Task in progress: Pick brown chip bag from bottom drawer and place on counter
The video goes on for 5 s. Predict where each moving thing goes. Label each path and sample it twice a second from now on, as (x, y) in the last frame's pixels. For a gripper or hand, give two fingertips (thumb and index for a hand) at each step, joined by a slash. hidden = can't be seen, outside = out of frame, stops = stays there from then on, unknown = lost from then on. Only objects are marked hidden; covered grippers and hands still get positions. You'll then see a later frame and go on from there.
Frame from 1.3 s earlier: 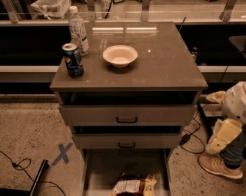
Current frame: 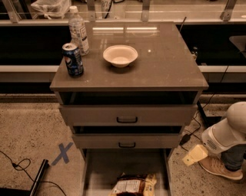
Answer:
robot gripper: (184, 162)/(204, 141) (185, 161)/(206, 145) (186, 160)/(207, 149) (184, 169)/(205, 160) (180, 171)/(202, 165) (176, 173)/(200, 172) (176, 172)/(202, 179) (178, 169)/(204, 183) (168, 165)/(192, 181) (153, 161)/(172, 179) (145, 160)/(165, 180)

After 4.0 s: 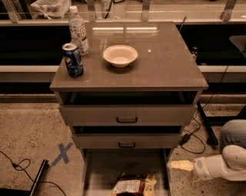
thin black cable: (206, 105) (206, 105) (206, 105) (206, 105) (206, 105) (206, 105) (206, 105) (206, 105) (205, 105) (207, 106) (215, 110)
robot gripper: (168, 165)/(192, 181) (153, 161)/(172, 179) (145, 160)/(165, 180) (142, 161)/(163, 183) (139, 165)/(158, 186) (136, 168)/(155, 191) (136, 170)/(153, 193) (137, 172)/(151, 194) (139, 176)/(146, 190) (141, 180)/(143, 186) (143, 180)/(145, 186)
human hand: outside outside outside (243, 126)/(234, 121) (242, 114)/(234, 112) (238, 105)/(233, 107) (236, 93)/(226, 96) (230, 85)/(220, 87) (225, 87)/(219, 87) (225, 90)/(217, 88) (225, 93)/(223, 95)

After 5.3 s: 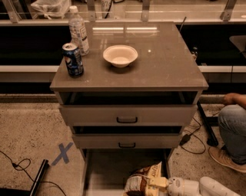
brown chip bag: (143, 184) (158, 185) (169, 177) (179, 164) (183, 150) (185, 138) (187, 129) (198, 107) (201, 89) (200, 74) (192, 65)
thin black cable: (218, 113) (216, 111) (215, 110) (214, 109) (213, 107) (211, 105) (210, 103) (211, 106) stops
robot gripper: (149, 181)/(150, 186) (166, 185)/(167, 190) (178, 176)/(179, 182) (188, 163)/(189, 168) (191, 147)/(192, 154) (192, 132)/(193, 140) (194, 122)/(196, 131) (206, 99)/(208, 108) (209, 76)/(211, 86) (208, 54)/(211, 63) (199, 33)/(202, 41)
human hand: (226, 97)/(224, 101) (226, 94)/(224, 99) (226, 92)/(223, 98) (226, 91)/(223, 97) (227, 91)/(223, 96) (227, 90)/(222, 96) (223, 91)/(221, 95) stops

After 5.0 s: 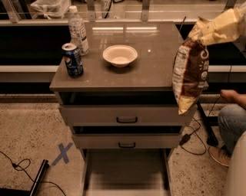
brown chip bag: (192, 65) (193, 44) (191, 41) (187, 47) (185, 49) (185, 49) (182, 47) (179, 44) (177, 43) (175, 44) (172, 44)
thin black cable: (213, 107) (211, 107) (211, 107) (210, 107) (209, 107) stops
robot gripper: (199, 33)/(202, 41) (207, 15)/(210, 25) (205, 15)/(208, 26) (199, 24)/(202, 34) (197, 28)/(200, 36) (197, 28)/(201, 36) (194, 25)/(198, 33) (190, 21)/(193, 29) (188, 21)/(191, 29) (184, 24)/(187, 31) (177, 25)/(181, 32)
human hand: (222, 91)/(221, 95) (223, 91)/(221, 95) (224, 90)/(221, 95) (227, 90)/(220, 95) (226, 90)/(220, 96) (224, 91)/(220, 97) stops

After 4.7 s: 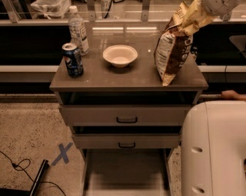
brown chip bag: (175, 44) (170, 44) (167, 44) (166, 44) (170, 47) (175, 49) (172, 49) (168, 49) (164, 49) (161, 48) (161, 47)
robot gripper: (182, 24)/(186, 31) (174, 26)/(178, 32) (169, 26)/(174, 32) (165, 26)/(171, 31) (159, 18)/(179, 33) (153, 9)/(188, 34) (145, 11)/(183, 34) (135, 15)/(175, 34) (127, 15)/(168, 33) (123, 6)/(164, 26) (128, 2)/(167, 21)

